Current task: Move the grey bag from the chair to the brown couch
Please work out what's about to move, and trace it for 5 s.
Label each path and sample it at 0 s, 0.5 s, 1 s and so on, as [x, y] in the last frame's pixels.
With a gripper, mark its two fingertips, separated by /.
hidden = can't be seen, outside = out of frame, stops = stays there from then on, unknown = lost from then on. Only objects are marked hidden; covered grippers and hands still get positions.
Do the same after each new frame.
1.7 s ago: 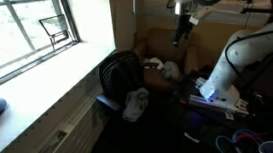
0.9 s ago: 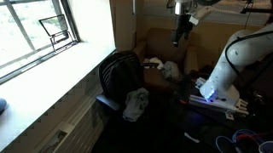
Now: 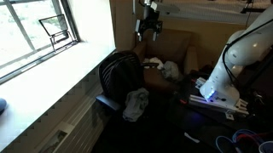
gripper: [153, 40]/[141, 40] [150, 51]/[136, 52] [136, 58]/[123, 58] [129, 62]/[118, 59] [127, 64]/[116, 60] [124, 65]/[114, 60] [125, 66]/[116, 63] [125, 70]/[115, 67] [123, 71]/[117, 69] [122, 67]/[120, 67] [120, 52]/[118, 51]

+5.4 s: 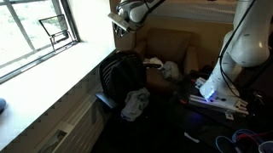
dark grey backpack: [127, 79] [127, 79] [127, 79] [127, 79] [127, 79] [127, 79] [126, 77] [127, 75] [126, 73] [130, 64] [136, 51]
gripper: [120, 37]/[117, 34] [125, 57]/[117, 53] [128, 62]/[119, 59] [128, 65]/[120, 64] [126, 66]/[122, 65] [125, 66]/[123, 65] [122, 59]/[121, 59] [122, 56]/[121, 55] [127, 55]/[126, 54] [136, 35]/[135, 34] [146, 19]/[146, 17]

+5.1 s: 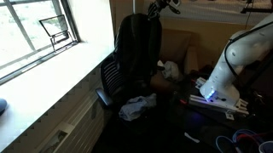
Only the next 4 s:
dark grey backpack: [138, 48] [152, 39] [173, 34] [179, 45] [179, 55] [183, 57] [189, 48] [189, 51] [189, 57]
gripper: [146, 21]/[145, 20] [156, 14]/[156, 12] [186, 9]/[186, 8] [185, 19]/[186, 19] [184, 40]/[185, 40] [189, 36]/[190, 35] [196, 28]/[197, 27] [202, 26]/[203, 26] [200, 26]/[204, 25]

